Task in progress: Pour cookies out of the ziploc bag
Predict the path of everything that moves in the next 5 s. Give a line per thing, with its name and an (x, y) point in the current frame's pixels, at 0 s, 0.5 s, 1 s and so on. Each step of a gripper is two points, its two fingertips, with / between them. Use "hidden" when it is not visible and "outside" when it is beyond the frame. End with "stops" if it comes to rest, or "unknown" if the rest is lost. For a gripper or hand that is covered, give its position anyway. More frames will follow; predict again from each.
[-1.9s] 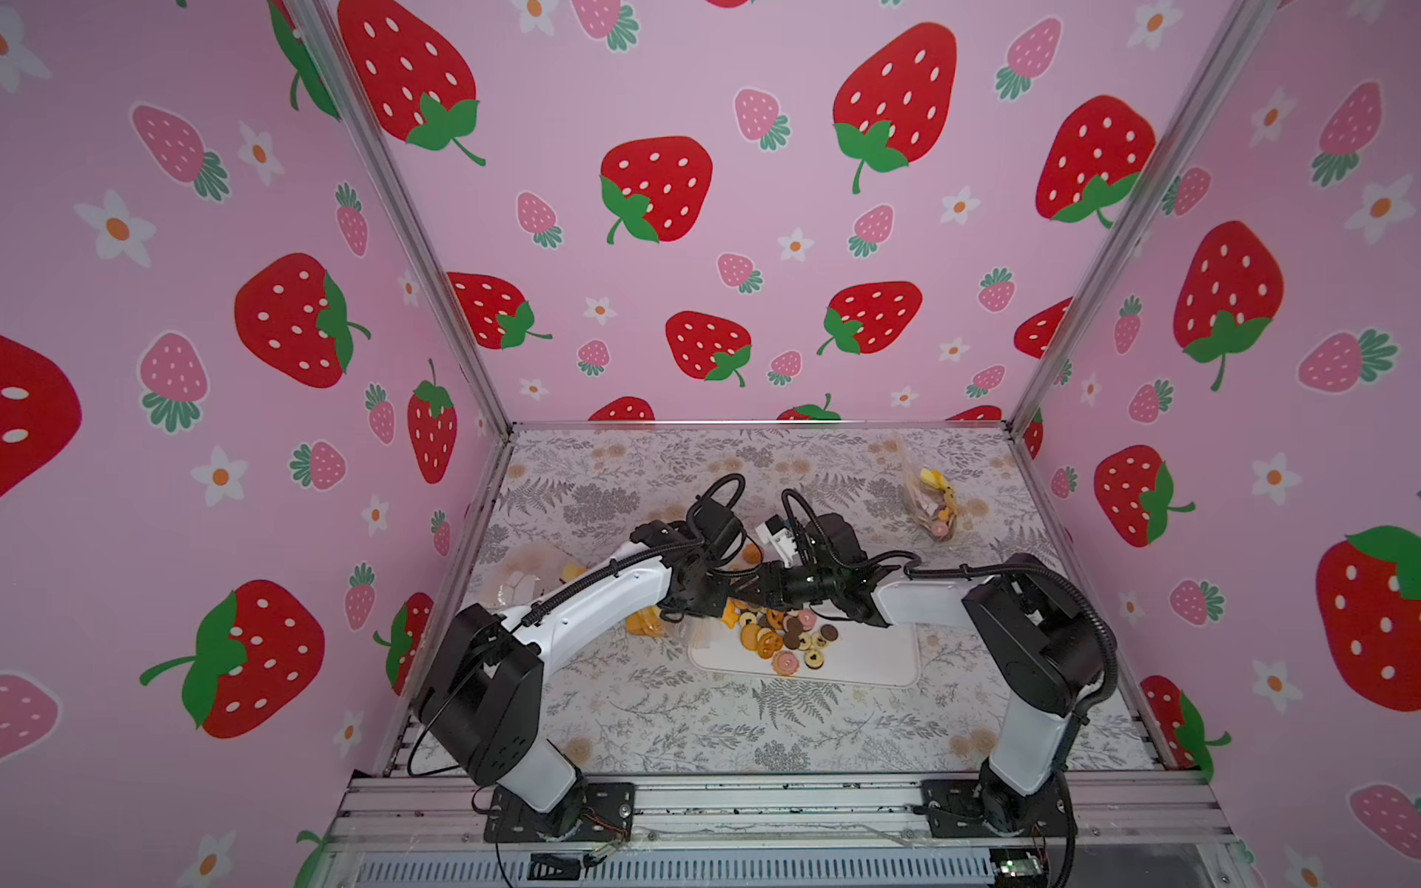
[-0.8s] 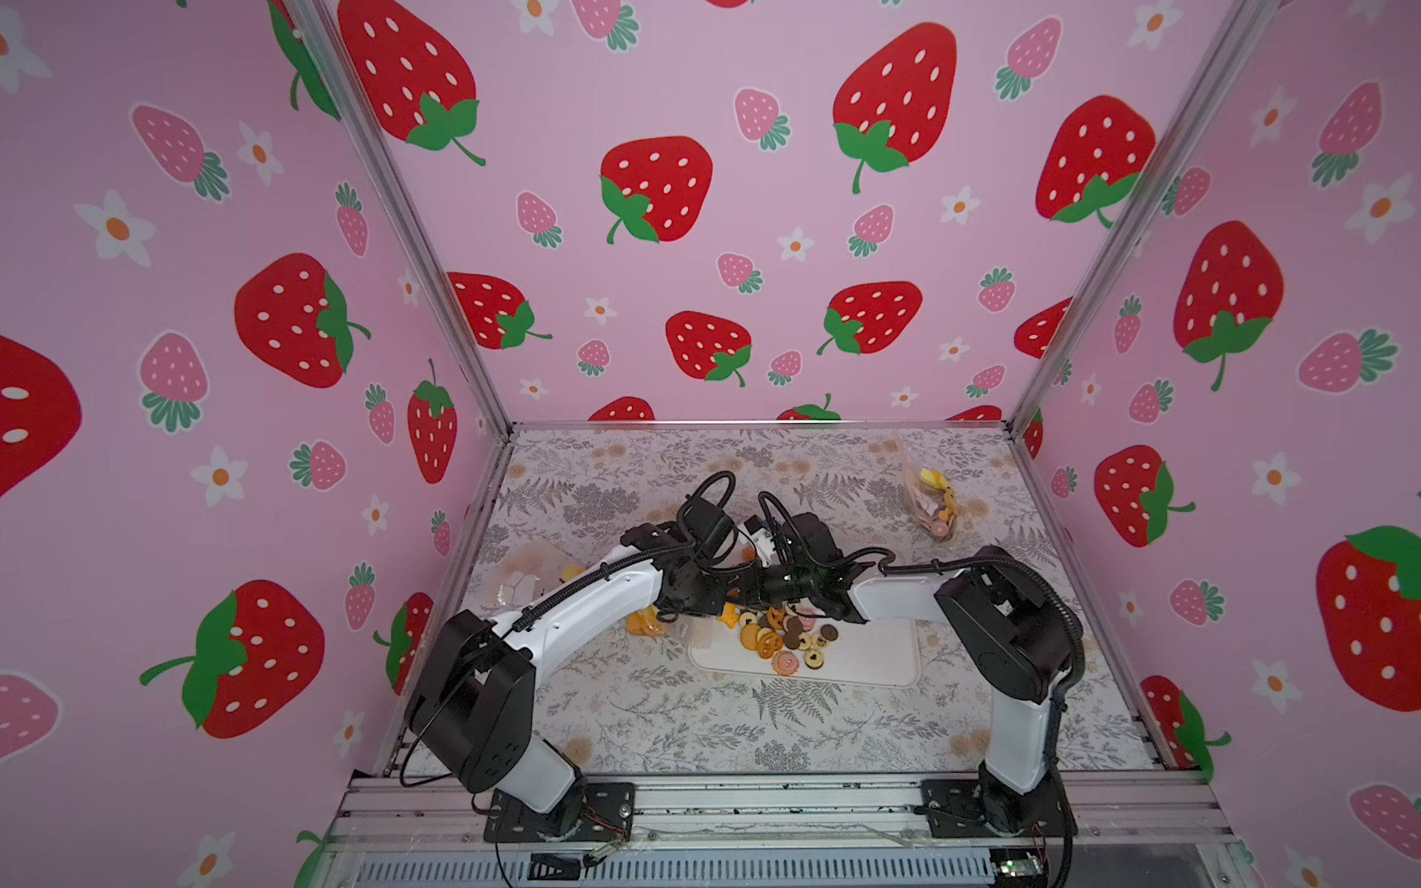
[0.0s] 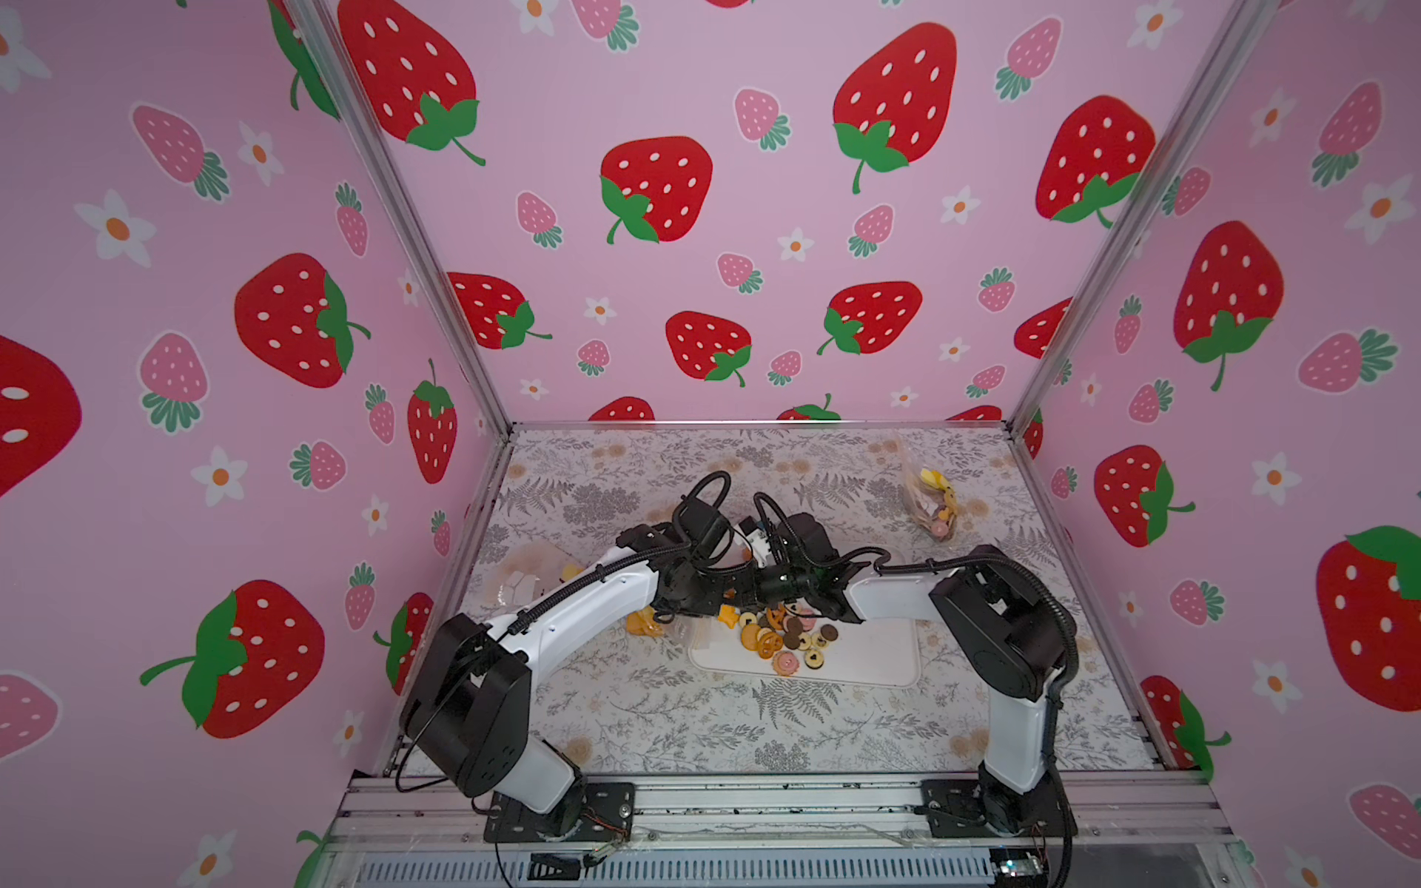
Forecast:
robot's left gripper: (702, 604)/(702, 604) (701, 604)/(702, 604) (697, 602)/(698, 602) (695, 600)/(696, 600) (695, 595)/(695, 595) (692, 588)/(693, 588) (693, 574)/(693, 574) (693, 574)/(694, 574) (693, 563)/(693, 563) stops
robot's right gripper: (703, 596)/(710, 598) (702, 598)/(703, 598) (704, 599)/(705, 599) (713, 603)/(714, 603) (731, 600)/(732, 601) (747, 598)/(748, 598) (758, 602)/(759, 602) (747, 589)/(773, 571) (714, 604)/(736, 587) (713, 594)/(737, 575) (695, 612)/(712, 597)

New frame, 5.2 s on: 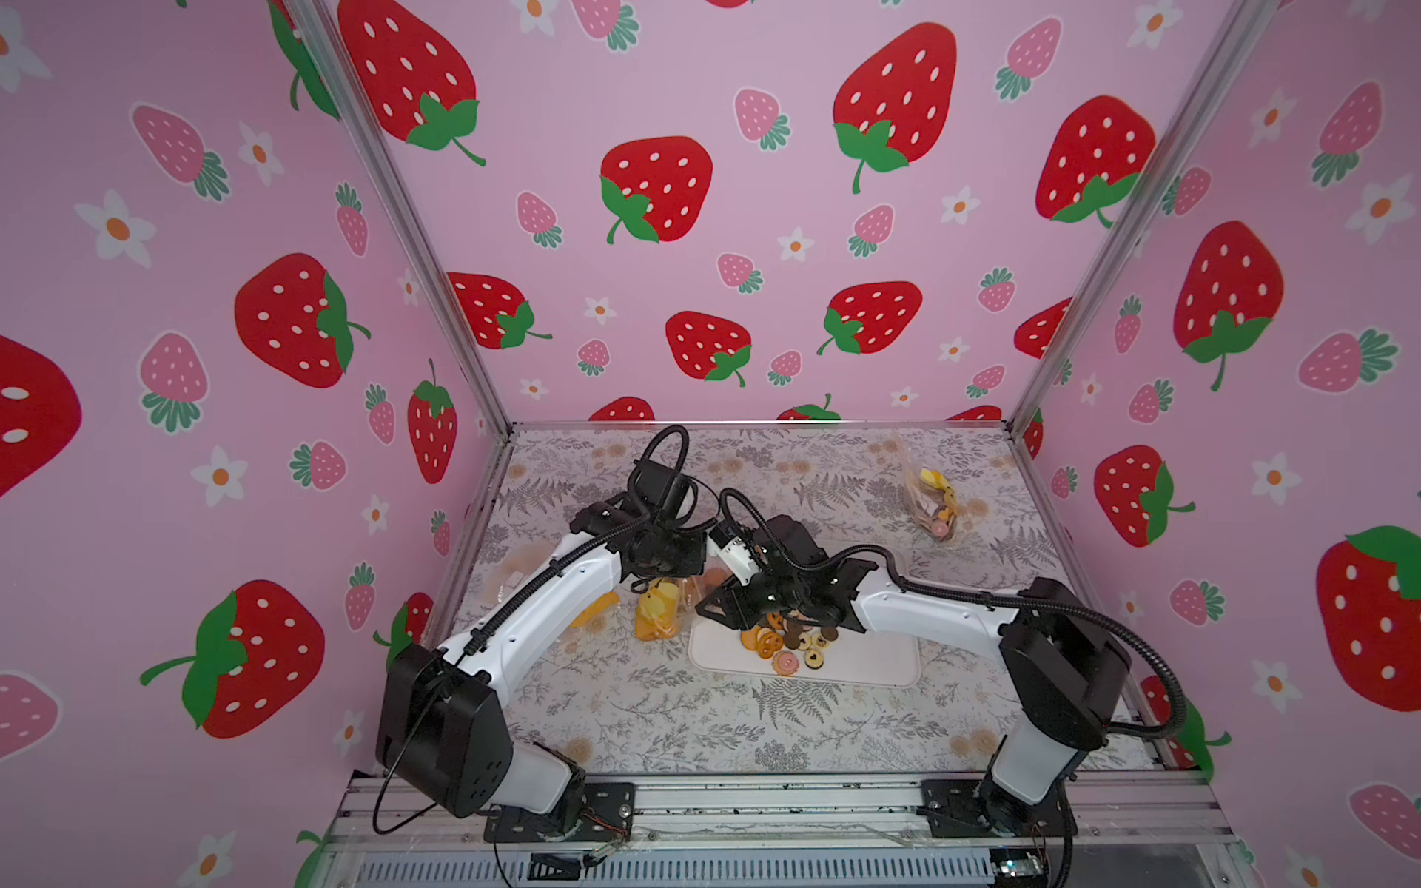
clear ziploc bag of cookies: (677, 602) (678, 594) (679, 587) (680, 581) (684, 576) (688, 571) (684, 573) (679, 576) (688, 591) (715, 612) (734, 617)
robot's left gripper: (694, 561)/(695, 561) (690, 560)/(699, 560) (636, 595)/(684, 585) (638, 619)/(683, 615) (646, 604)/(690, 609) (656, 603)/(684, 607) (674, 597)/(675, 597) (661, 590)/(661, 590) (654, 593)/(655, 593) (693, 605)/(693, 605) (719, 596)/(720, 596)
robot's right gripper: (696, 611)/(706, 602) (701, 607)/(703, 605) (705, 600)/(706, 599) (702, 575)/(703, 575) (701, 569)/(702, 569) (702, 568)/(703, 568) (703, 566)/(704, 566) (702, 559)/(703, 559) (713, 569)/(714, 569) (754, 582)/(755, 582) (777, 584)/(778, 584)

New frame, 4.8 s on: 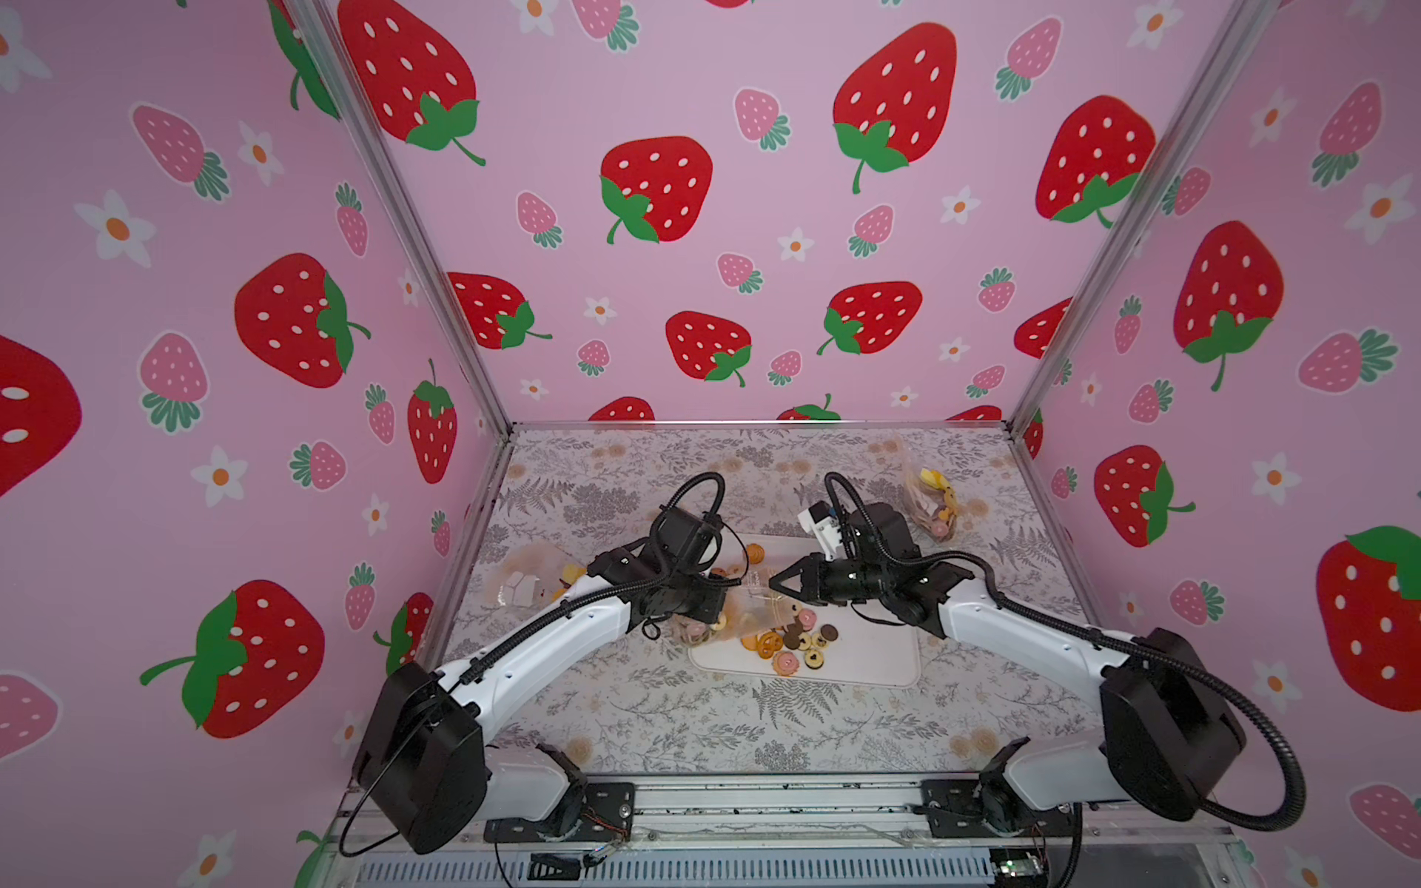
clear ziploc bag of cookies: (731, 617) (739, 617) (736, 612) (738, 609) (739, 608) (739, 605) (741, 601) (742, 600) stops
robot's left gripper: (712, 596)/(713, 596) (726, 598)/(727, 598) (712, 581)/(744, 592) (688, 593)/(722, 603) (695, 605)/(719, 611) (702, 597)/(707, 598) (702, 584)/(707, 585) (705, 579)/(724, 584) (706, 580)/(728, 586) (694, 597)/(716, 602) (705, 594)/(706, 594)

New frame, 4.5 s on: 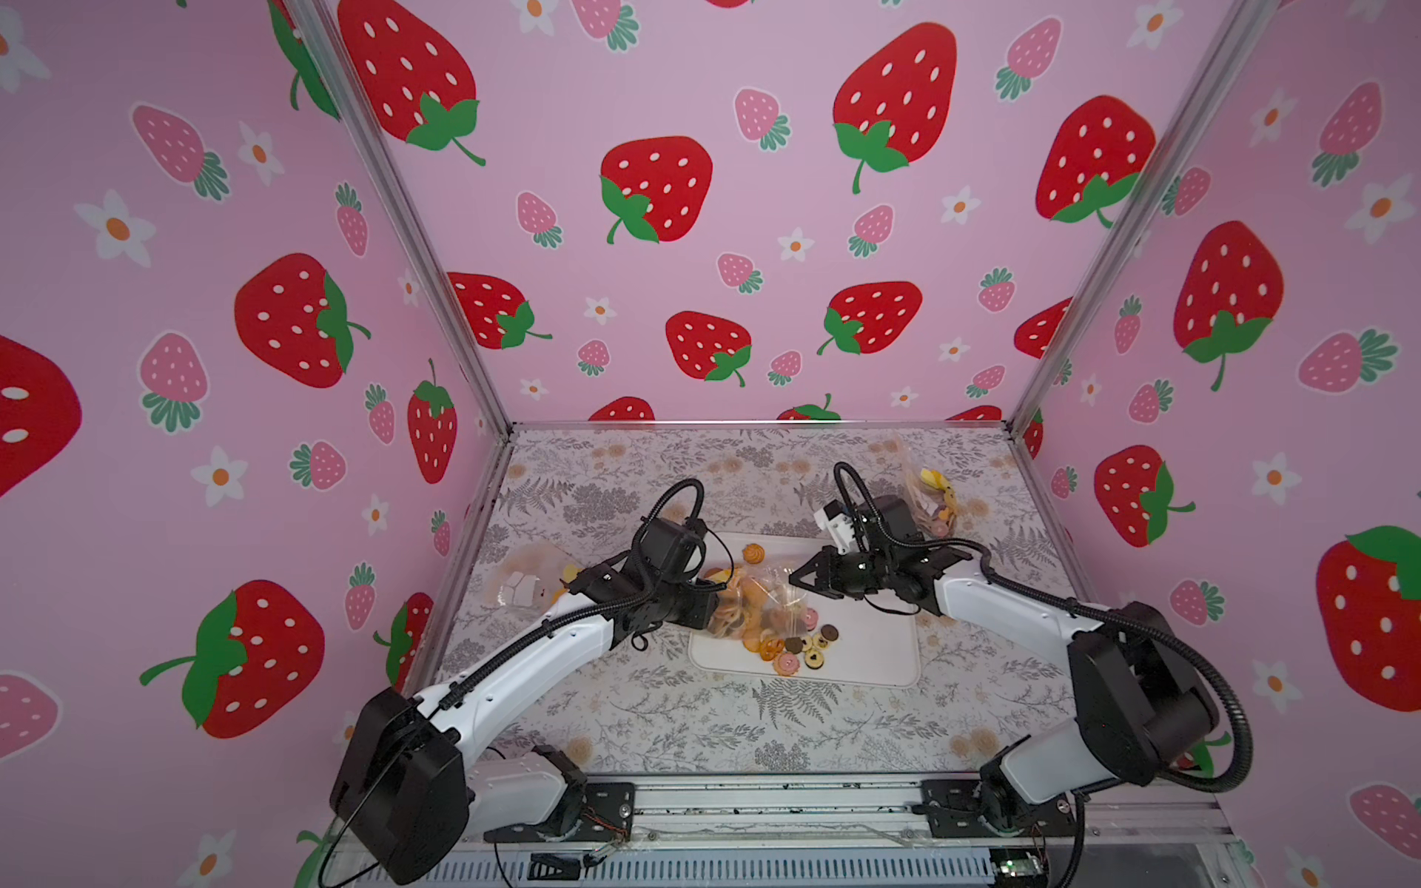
clear ziploc bag of cookies: (746, 602) (752, 597) (758, 593) (766, 590) (776, 588) (789, 585) (803, 583) (814, 581) (808, 577) stops
robot's left gripper: (695, 598)/(716, 603) (706, 592)/(706, 592) (726, 563)/(727, 564) (757, 559)/(758, 559) (762, 554)/(763, 554) (782, 544)/(782, 544) (799, 540)/(800, 541) (815, 544)/(815, 544) (827, 533)/(827, 533) (824, 530)/(824, 531) (810, 526)/(811, 526)
robot's right gripper: (791, 579)/(792, 579) (793, 587)/(794, 588) (806, 579)/(807, 580) (811, 582)/(812, 582) (816, 585)/(818, 586) (828, 585)/(829, 586) (846, 584)/(846, 584) (854, 591)/(859, 593) stops

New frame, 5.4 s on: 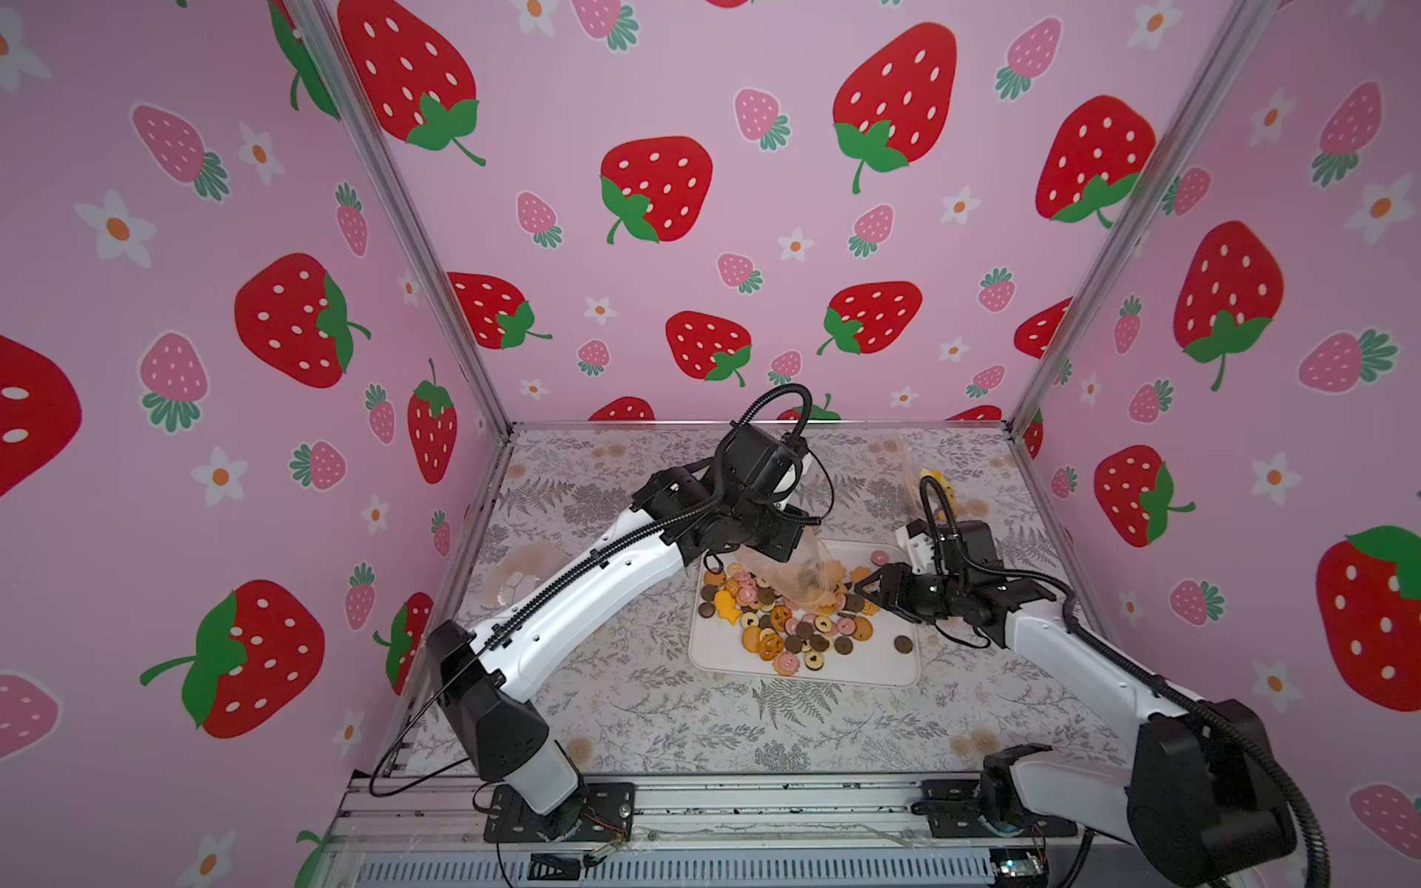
clear ziploc bag of cookies: (795, 571) (749, 560) (659, 580) (607, 595) (602, 598) (604, 597) (604, 597) (605, 596) (606, 595) (606, 593) (592, 586)
crumpled ziploc bag of cookies: (932, 504) (932, 504) (932, 504) (932, 504) (932, 504) (932, 504) (934, 505) (935, 507) (935, 511) (933, 526) (938, 557)
robot's left gripper: (791, 528)/(791, 528) (741, 521)/(741, 521) (650, 483)/(650, 483) (595, 574)/(639, 567) (654, 548)/(710, 548) (675, 557)/(724, 550) (635, 564)/(683, 549) (666, 550)/(714, 537) (667, 542)/(716, 528) (682, 542)/(731, 531) (735, 557)/(782, 549)
robot's right gripper: (856, 588)/(872, 596) (860, 588)/(879, 597) (853, 582)/(872, 591) (851, 557)/(885, 568) (884, 514)/(934, 526) (905, 473)/(955, 478) (882, 477)/(926, 479) (888, 475)/(913, 475) (907, 498)/(910, 498) (921, 516)/(923, 516) (937, 554)/(939, 554)

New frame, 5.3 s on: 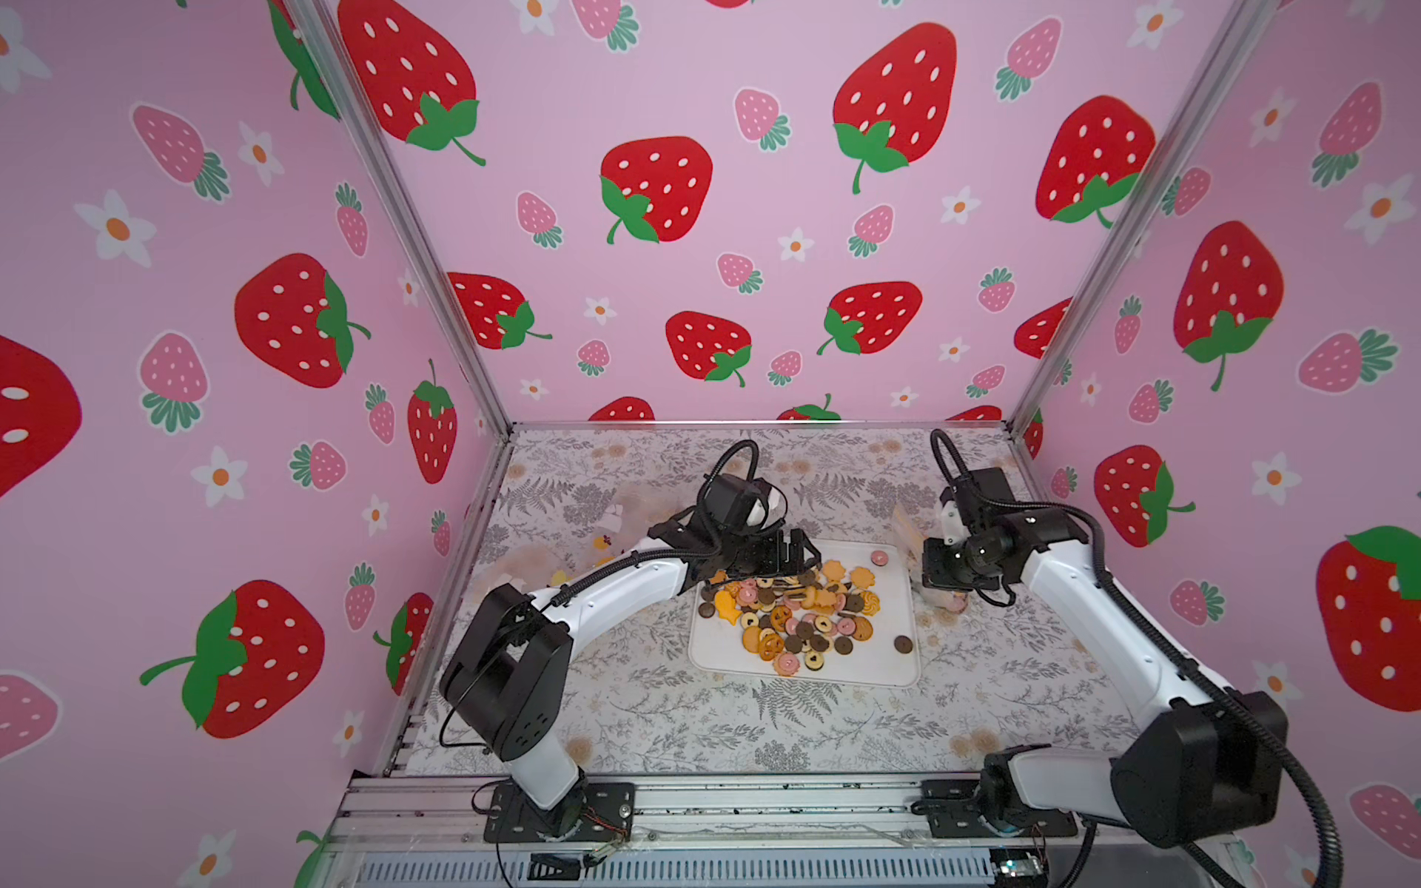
robot's left gripper: (774, 563)/(819, 558) (814, 567)/(856, 565) (863, 566)/(903, 564) (884, 571)/(919, 570) (885, 572)/(915, 571) (882, 572)/(913, 571) (863, 565)/(899, 562) (851, 548)/(886, 544) (855, 553)/(890, 548) (851, 562)/(886, 558) (859, 563)/(893, 560)
robot's right gripper: (929, 577)/(931, 577) (915, 562)/(949, 568) (935, 565)/(965, 572) (944, 571)/(972, 581) (927, 572)/(952, 581) (913, 576)/(936, 583) (908, 577)/(932, 584) (902, 579)/(923, 585) (895, 577)/(919, 584) (906, 581)/(918, 585) (906, 581)/(920, 585)

